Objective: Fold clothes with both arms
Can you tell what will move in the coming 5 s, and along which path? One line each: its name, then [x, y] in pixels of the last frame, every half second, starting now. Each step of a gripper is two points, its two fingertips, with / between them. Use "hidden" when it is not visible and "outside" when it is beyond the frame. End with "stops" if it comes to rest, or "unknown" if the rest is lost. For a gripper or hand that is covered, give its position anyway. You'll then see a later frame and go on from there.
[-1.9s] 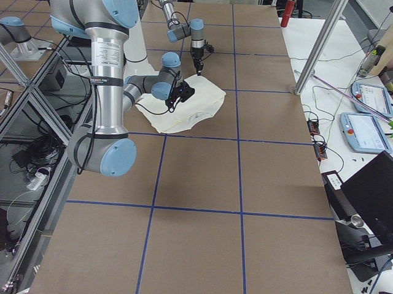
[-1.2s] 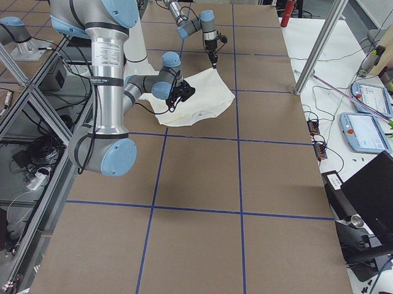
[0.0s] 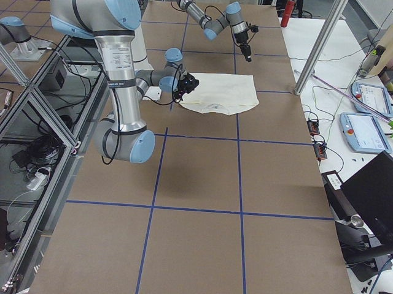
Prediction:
robot's left gripper: [249, 62]/[251, 63] [243, 57]/[245, 57] [242, 56]/[244, 57] [242, 56]/[244, 57] [242, 56]/[244, 57] [242, 56]/[244, 57] [233, 56]/[236, 57] [201, 63]/[204, 64] [183, 71]/[186, 74] [179, 74]/[182, 76] [178, 75]/[180, 77]
robot's right gripper: [194, 90]/[183, 100] [187, 94]/[178, 102] [188, 97]/[181, 104] [188, 99]/[180, 105] [185, 100]/[179, 105] [181, 102]/[181, 103] [181, 99]/[181, 100] stops

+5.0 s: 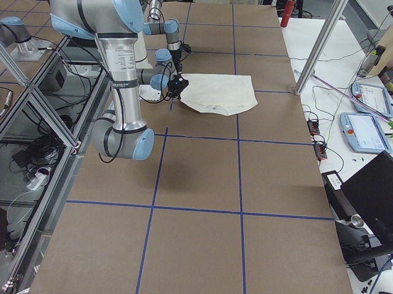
cream shirt: [217, 94] [216, 93] [215, 92] [213, 91] [215, 92] [218, 93] [220, 94] [223, 95] [227, 96] [232, 97] [236, 99]
robot's left gripper: [178, 75]/[180, 77] [179, 76]/[179, 76] [177, 69]/[177, 69] [176, 60]/[176, 60] [182, 59]/[182, 59] [190, 60]/[190, 60] [201, 66]/[201, 66] [210, 71]/[210, 71] [217, 73]/[217, 73] [224, 73]/[224, 73] [226, 65]/[226, 65]
robot's right gripper: [180, 99]/[179, 99] [180, 99]/[179, 99] [179, 96]/[179, 96] [182, 88]/[182, 88] [195, 84]/[195, 84] [201, 84]/[201, 84] [209, 85]/[209, 85] [217, 89]/[217, 89] [226, 93]/[226, 93] [233, 95]/[233, 95] [233, 88]/[232, 89]

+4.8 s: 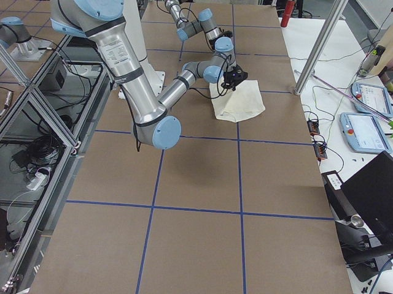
cream shirt: [236, 99] [237, 99] [239, 100] [241, 100] stops
robot's left gripper: [226, 69]/[227, 69] [224, 62]/[224, 62] [228, 62]/[228, 62] [234, 66]/[234, 66] [240, 69]/[240, 69] [246, 72]/[247, 72] [250, 73]/[250, 74] [253, 72]/[254, 73] [251, 70]/[252, 71] [243, 75]/[243, 75] [237, 79]/[237, 79]
robot's right gripper: [234, 91]/[234, 91] [232, 88]/[231, 88] [239, 94]/[239, 94] [245, 96]/[245, 96] [250, 100]/[250, 100] [253, 103]/[252, 103] [255, 107]/[254, 107] stops

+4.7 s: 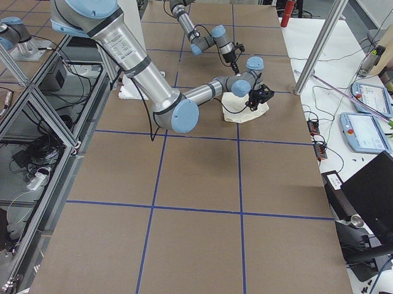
robot's left gripper: [240, 78]/[240, 78] [236, 80]/[236, 80] [233, 79]/[233, 79] [228, 79]/[228, 79] [226, 78]/[226, 78] [225, 77]/[225, 77] [227, 75]/[227, 75] [228, 73]/[227, 74] [228, 75]/[224, 76] [228, 76]/[225, 78] [229, 78]/[226, 80]

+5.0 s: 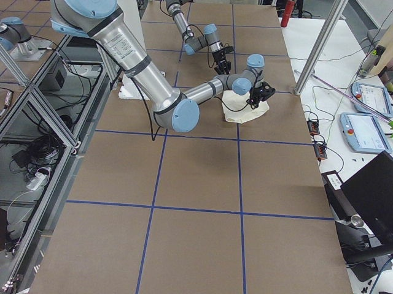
robot's left gripper: [229, 78]/[226, 80] [228, 80]/[227, 80] [226, 79]/[226, 79] [224, 78]/[224, 78] [221, 79]/[221, 79] [221, 75]/[217, 77] [229, 70]/[225, 72] [241, 75]/[238, 77] [246, 75]/[243, 77] [253, 67]/[251, 70] [250, 47]/[248, 48]
robot's right gripper: [256, 107]/[256, 107] [256, 107]/[256, 107] [256, 109]/[256, 109] [256, 110]/[256, 110] [256, 108]/[256, 109] [256, 107]/[256, 107] [256, 106]/[256, 106] [257, 107]/[256, 107] [259, 105]/[254, 109] [269, 105]/[260, 115] [276, 124]/[271, 138]

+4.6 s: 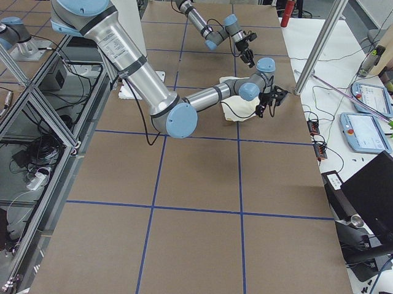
robot's left gripper: [253, 65]/[251, 68] [249, 44]/[247, 45] [246, 17]/[244, 19] [242, 2]/[240, 5] outside outside outside outside outside outside outside
robot's right gripper: [270, 107]/[261, 117] [277, 127]/[272, 141] [273, 153]/[270, 172] [246, 176]/[244, 196] [237, 171]/[235, 191] [229, 163]/[228, 183] [225, 163]/[225, 183] [218, 167]/[221, 187] [217, 168]/[219, 189] stops

